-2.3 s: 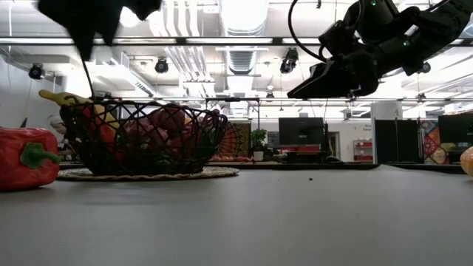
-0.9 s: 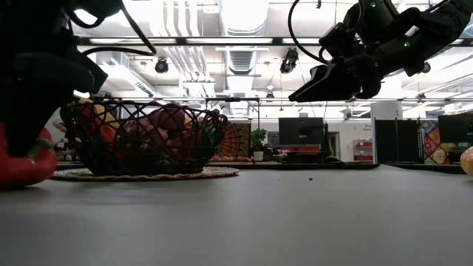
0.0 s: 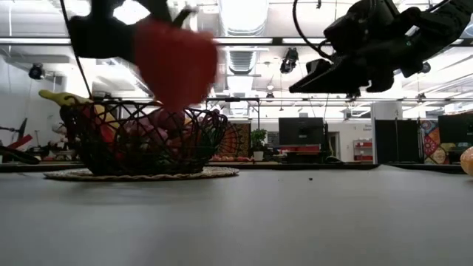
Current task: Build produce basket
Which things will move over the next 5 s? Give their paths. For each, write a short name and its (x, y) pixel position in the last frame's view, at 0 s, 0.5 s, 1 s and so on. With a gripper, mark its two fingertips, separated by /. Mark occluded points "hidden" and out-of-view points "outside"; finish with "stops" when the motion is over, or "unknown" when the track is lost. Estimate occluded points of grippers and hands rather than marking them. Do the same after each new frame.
red bell pepper: (175, 64) (211, 64) (211, 95) (190, 140) (179, 157) (180, 157) (178, 157) (170, 157) (174, 149) (200, 111) (220, 81)
robot's left gripper: (153, 70)/(167, 36) (187, 76)/(203, 38) (187, 79)/(203, 42) (185, 84)/(201, 49) (181, 91)/(196, 57) (200, 101)/(215, 57) (192, 115)/(204, 84) (158, 155)/(166, 138) (150, 170)/(152, 164) (179, 134)/(185, 124) (210, 89)/(223, 79)
robot's right gripper: (300, 89)/(291, 90) (331, 56)/(309, 59) (334, 40)/(311, 44) (338, 51)/(314, 54) (323, 60)/(304, 62) (328, 67)/(300, 71) (331, 72)/(301, 77) (333, 74)/(302, 80) (332, 74)/(303, 81) (327, 50)/(299, 62) (282, 28)/(258, 50)

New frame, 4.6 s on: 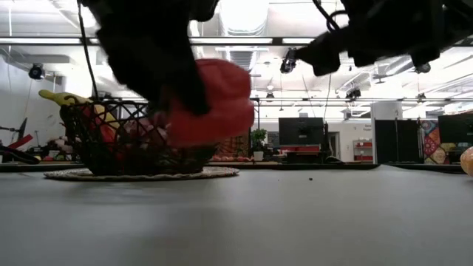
red bell pepper: (205, 103) (224, 75) (226, 66) (223, 62) (221, 58) (218, 61) (219, 57) (224, 52) (226, 49) (232, 54) (254, 56)
robot's left gripper: (189, 120)/(199, 107) (212, 86)/(225, 77) (212, 73)/(227, 60) (212, 72)/(227, 60) (211, 71)/(226, 60) (206, 75)/(218, 67) (206, 70)/(217, 59) (209, 66)/(223, 57) (210, 64)/(225, 56) (212, 63)/(229, 51) (209, 53)/(221, 40)
robot's right gripper: (326, 37)/(296, 53) (270, 35)/(248, 57) (258, 40)/(236, 61) (252, 43)/(232, 62) (246, 50)/(238, 57) (257, 63)/(244, 74) (285, 35)/(267, 48) (266, 37)/(246, 57) (246, 47)/(231, 63) (251, 54)/(238, 64) (266, 71)/(254, 78)

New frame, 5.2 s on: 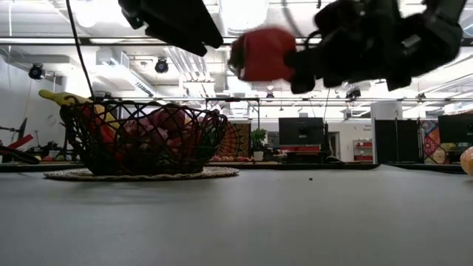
red bell pepper: (265, 55) (285, 18) (285, 18) (237, 35) (189, 52) (154, 73) (162, 103) (168, 121) stops
robot's left gripper: (203, 51)/(216, 42) (242, 10)/outside (255, 17)/(275, 1) (260, 11)/outside (218, 33)/(232, 18) (147, 67)/(160, 61) (157, 101)/(169, 98) (166, 113)/(178, 113) (167, 115)/(180, 115) (168, 113)/(183, 111) (176, 82)/(188, 78)
robot's right gripper: (280, 62)/(267, 71) (299, 26)/(284, 38) (299, 25)/(284, 37) (300, 15)/(279, 37) (291, 41)/(278, 65) (298, 79)/(296, 86) (299, 104)/(297, 107) (294, 123)/(294, 124) (293, 122)/(293, 123) (292, 118)/(292, 120) (299, 105)/(302, 119)

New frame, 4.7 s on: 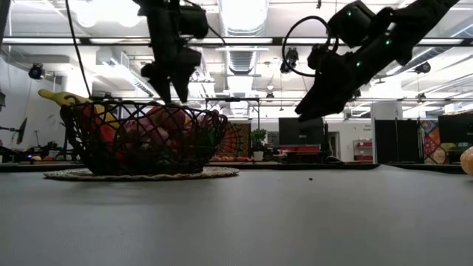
robot's left gripper: (168, 105)/(181, 102) (190, 55)/(201, 48) (218, 2)/outside (191, 70)/(201, 74) (175, 100)/(176, 101) (185, 84)/(185, 84) (195, 67)/(195, 67) (198, 61)/(199, 61) (210, 30)/(210, 29) (212, 16)/(212, 16) (212, 14)/(213, 14)
robot's right gripper: (295, 112)/(298, 120) (303, 100)/(305, 118) (313, 96)/(315, 117) (312, 99)/(313, 111) (335, 109)/(337, 117) (382, 121)/(397, 121) (435, 135)/(462, 123) (410, 130)/(444, 122) (404, 146)/(432, 134) (426, 135)/(442, 124) (427, 142)/(427, 142)

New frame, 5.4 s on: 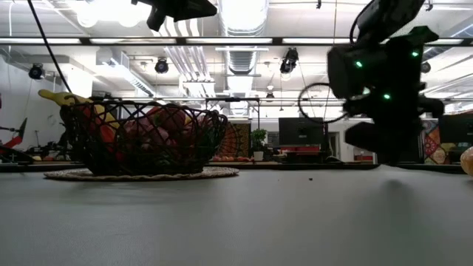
yellow butternut squash: (471, 161) (471, 161) (471, 161) (469, 161) (467, 160) (450, 157) (394, 139) (268, 70) (282, 16) (281, 20) (259, 27)
robot's left gripper: (212, 11)/(213, 11) (213, 9)/(213, 8) (211, 14)/(212, 14) (203, 35)/(203, 35) (202, 32)/(202, 32) (202, 30)/(202, 30) (201, 37)/(201, 37) outside outside outside outside
robot's right gripper: (396, 166)/(396, 166) (365, 140)/(365, 140) (402, 135)/(419, 127) (455, 146)/outside (469, 160)/outside outside (386, 166)/(402, 160) (273, 89)/(271, 97) (287, 28)/(275, 41) (288, 34)/(276, 46) (290, 31)/(275, 49)

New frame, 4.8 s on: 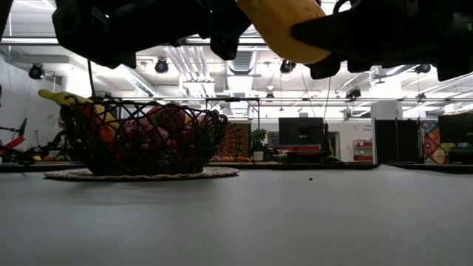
yellow butternut squash: (283, 21) (223, 37) (163, 54) (131, 90) (123, 121) (123, 128) stops
robot's left gripper: outside (267, 18)/(267, 4) (182, 30)/(186, 23) (143, 73)/(149, 69) (140, 94)/(154, 89) (168, 31)/(167, 11) outside (115, 12)/(110, 8) (98, 31)/(97, 30) (95, 43)/(94, 42) (96, 44)/(94, 43)
robot's right gripper: (289, 35)/(276, 47) (290, 25)/(277, 54) (302, 40)/(295, 68) (297, 70)/(294, 90) (297, 65)/(293, 87) (314, 74)/(300, 93) (296, 56)/(275, 68) (308, 45)/(298, 50) (332, 58)/(324, 62) (345, 59)/(335, 62) (359, 52)/(347, 57)

